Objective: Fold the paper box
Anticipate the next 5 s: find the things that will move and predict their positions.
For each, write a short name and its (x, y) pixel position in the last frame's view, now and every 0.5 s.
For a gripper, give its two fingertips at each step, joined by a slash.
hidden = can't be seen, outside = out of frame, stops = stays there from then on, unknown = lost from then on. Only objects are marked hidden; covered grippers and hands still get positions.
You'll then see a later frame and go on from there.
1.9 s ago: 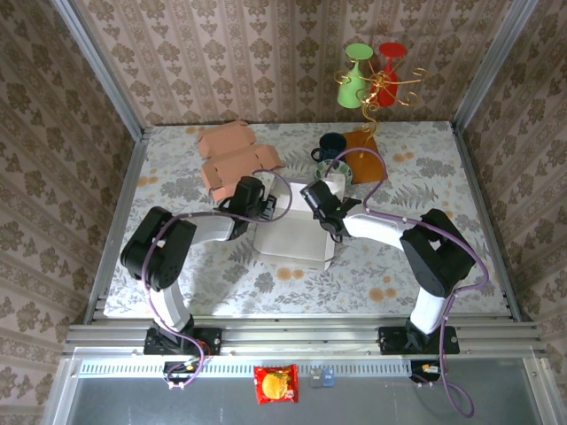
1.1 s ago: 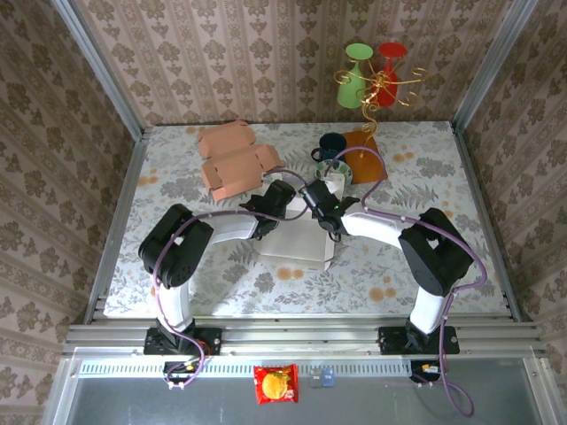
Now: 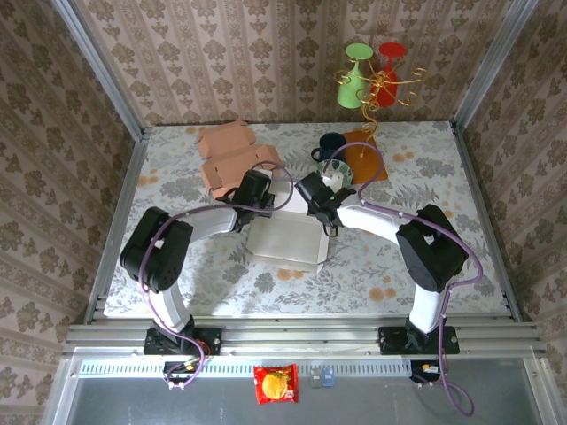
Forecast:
lavender and white paper box: (288, 225) (288, 225) (288, 225) (288, 224) (287, 223) (286, 220) (277, 213) (277, 214) (287, 228) stops
robot's left gripper: (264, 199)/(265, 199) (264, 198)/(265, 198) (264, 197)/(264, 197) (262, 197)/(272, 198) (261, 196)/(279, 199) (256, 199)/(275, 201) (243, 185)/(264, 186) (196, 176)/(216, 173) (203, 216)/(217, 212) (228, 231)/(240, 227) (233, 228)/(245, 224)
robot's right gripper: (326, 204)/(327, 204) (326, 204)/(327, 204) (325, 203)/(326, 203) (326, 202)/(326, 203) (326, 202)/(327, 203) (327, 203)/(328, 203) (321, 209)/(322, 210) (318, 234)/(318, 235) (314, 258)/(315, 259) (311, 263)/(312, 268) (316, 253)/(322, 267)

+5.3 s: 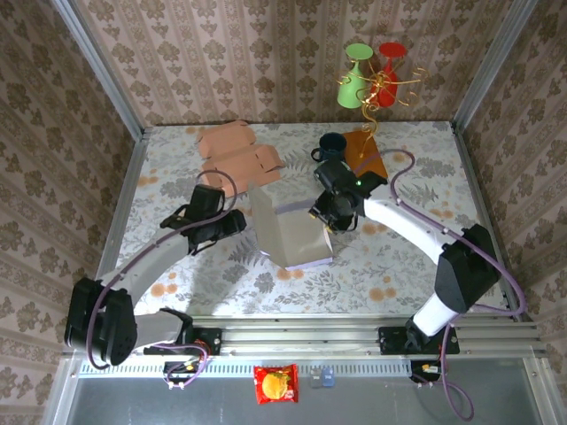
lavender and white paper box: (289, 229) (289, 229) (287, 231) (286, 231) (287, 230) (294, 222) (299, 224) (303, 227) stops
robot's left gripper: (228, 226)/(241, 222) (218, 197)/(232, 192) (216, 199)/(230, 195) (225, 207)/(238, 205) (237, 213)/(250, 212) (236, 211)/(249, 209) (242, 214)/(254, 214) (256, 238)/(268, 239) (259, 234)/(272, 234) (263, 239)/(276, 239) (263, 238)/(276, 239)
robot's right gripper: (316, 217)/(327, 226) (327, 218)/(340, 217) (321, 221)/(332, 221) (317, 220)/(331, 221) (317, 225)/(324, 226) (332, 237)/(332, 237) (332, 267)/(332, 267) (326, 261)/(331, 273) (340, 220)/(355, 224) (338, 239)/(351, 235) (339, 240)/(348, 237)

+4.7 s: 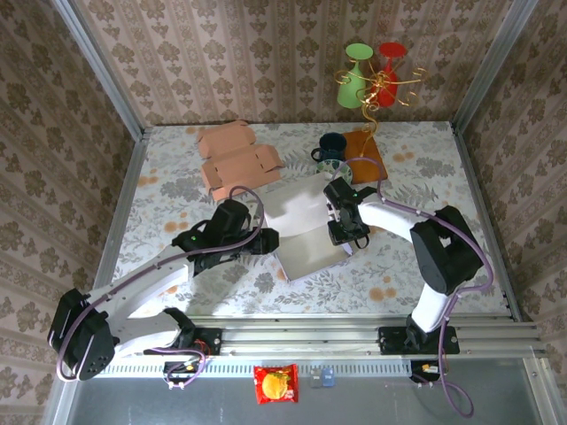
robot's left gripper: (264, 239)/(277, 239) (263, 238)/(276, 239) (261, 237)/(274, 237) (261, 237)/(274, 237) (260, 236)/(273, 236) (257, 234)/(270, 234) (241, 215)/(257, 215) (248, 186)/(263, 189) (259, 197)/(271, 202) (265, 200)/(274, 204) (270, 199)/(273, 201)
robot's right gripper: (338, 240)/(349, 236) (339, 239)/(346, 237) (341, 240)/(348, 238) (344, 241)/(348, 240) (347, 243)/(348, 243) (345, 243)/(346, 243) (339, 242)/(353, 238) (353, 205)/(370, 202) (342, 199)/(356, 196) (342, 197)/(350, 195) (344, 196)/(348, 195)

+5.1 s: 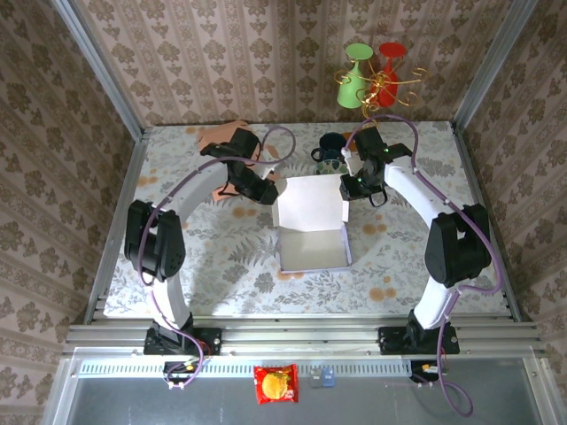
lavender and white paper box: (312, 222) (310, 218) (291, 202) (277, 189) (279, 196) (283, 202) (287, 210) (291, 217) (296, 225) stops
robot's left gripper: (273, 200)/(275, 201) (274, 196)/(274, 196) (256, 175)/(256, 175) (242, 169)/(242, 169) (245, 180)/(245, 180) (249, 186)/(250, 186) (254, 200)/(254, 200) (259, 206)/(259, 206) (260, 209)/(260, 209) stops
robot's right gripper: (345, 196)/(348, 195) (344, 194)/(345, 194) (326, 178)/(327, 178) (306, 166)/(307, 166) (307, 173)/(307, 173) (311, 182)/(312, 182) (314, 194)/(318, 194) (310, 210)/(330, 214) (319, 199)/(330, 217) (341, 170)/(350, 189) (324, 187)/(336, 197)

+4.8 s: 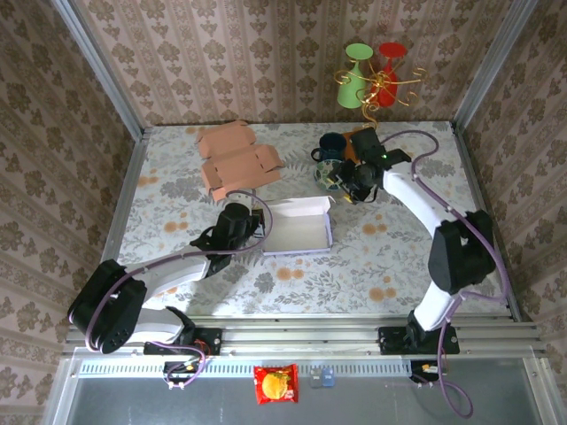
robot's left gripper: (260, 211)/(260, 211) (261, 213)/(262, 213) (263, 224)/(264, 224) (256, 239)/(266, 240) (253, 247)/(270, 250) (229, 221)/(257, 220) (247, 213)/(259, 210) (255, 231)/(266, 230) (257, 235)/(266, 234) (261, 234)/(266, 233) (265, 233)/(269, 233)
robot's right gripper: (332, 182)/(344, 195) (322, 200)/(331, 207) (324, 209)/(331, 215) (323, 220)/(331, 226) (322, 224)/(336, 230) (322, 225)/(337, 230) (322, 227)/(337, 231) (321, 228)/(336, 233) (321, 231)/(334, 235) (321, 233)/(329, 235) (324, 232)/(330, 234)

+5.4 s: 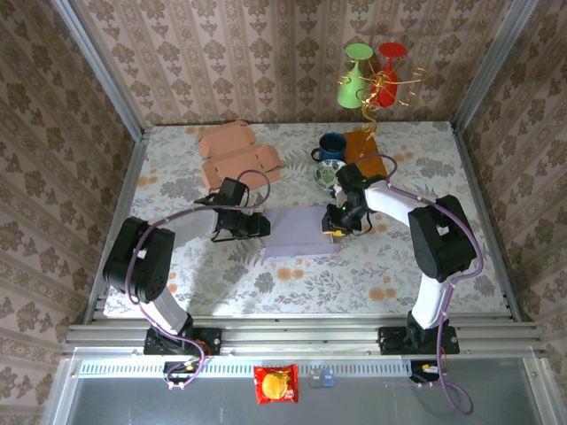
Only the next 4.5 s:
lavender and white paper box: (299, 232) (303, 232) (303, 236) (303, 237) (300, 236) (297, 234) (297, 228) (301, 229) (309, 234) (322, 236)
robot's left gripper: (265, 234)/(270, 233) (268, 234)/(272, 233) (266, 239)/(272, 238) (268, 238)/(269, 238) (265, 237)/(266, 236) (265, 235)/(268, 234) (264, 231)/(269, 229) (272, 215)/(286, 230) (282, 225)/(286, 250) (290, 224)/(292, 246)
robot's right gripper: (324, 232)/(331, 234) (325, 230)/(337, 232) (326, 228)/(338, 232) (322, 227)/(337, 233) (314, 225)/(327, 233) (314, 223)/(324, 232) (313, 215)/(322, 224) (324, 213)/(330, 223) (328, 224)/(333, 236) (336, 234)/(339, 246)

